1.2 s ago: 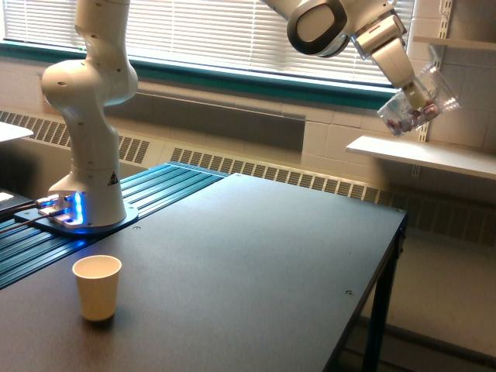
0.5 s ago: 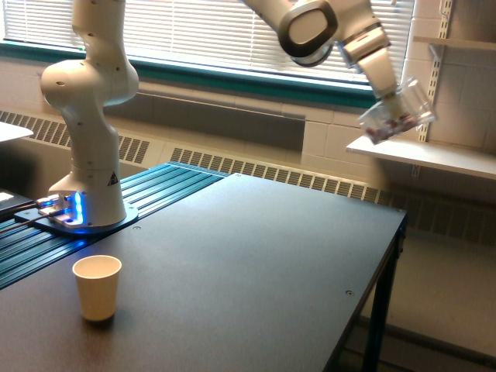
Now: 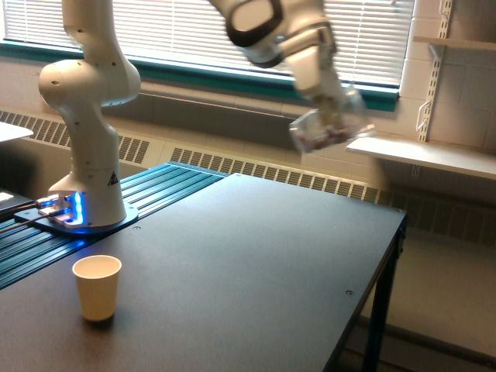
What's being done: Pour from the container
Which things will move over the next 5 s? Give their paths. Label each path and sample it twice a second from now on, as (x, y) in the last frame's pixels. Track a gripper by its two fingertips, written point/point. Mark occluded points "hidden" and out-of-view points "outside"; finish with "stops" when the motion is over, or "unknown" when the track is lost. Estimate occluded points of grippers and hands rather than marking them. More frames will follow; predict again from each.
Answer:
clear plastic cup: (332, 121) (266, 137) (219, 149) (180, 162) (154, 178) (129, 195) (110, 209) (95, 213) (88, 209) stops
wrapped candies: (326, 138) (260, 150) (210, 159) (172, 171) (146, 186) (121, 203) (101, 214) (86, 217) (81, 213) (80, 212) (85, 221)
robot gripper: (328, 125)/(340, 118) (255, 138)/(275, 133) (205, 149)/(229, 148) (168, 159)/(191, 161) (143, 174)/(166, 176) (120, 190)/(143, 194) (99, 203)/(124, 208) (79, 206)/(111, 211) (68, 202)/(104, 208) (62, 201)/(100, 205) (62, 206)/(102, 206)

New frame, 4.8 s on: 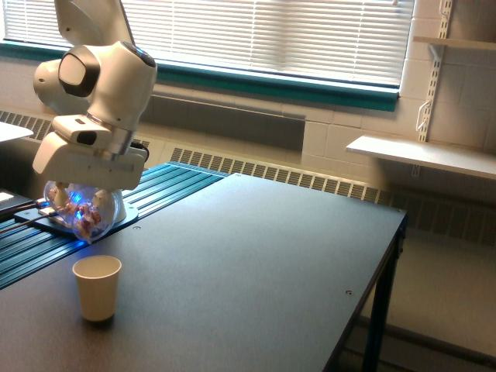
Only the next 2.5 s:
clear plastic cup: (84, 208) (88, 214) (91, 222) (97, 222) stops
wrapped candies: (81, 217) (91, 228) (98, 252) (104, 284) (104, 290) (105, 297)
robot gripper: (60, 204)/(99, 205) (64, 209)/(105, 208) (69, 221)/(111, 219) (76, 219)/(114, 215) (73, 222)/(113, 217) (74, 223)/(115, 217)

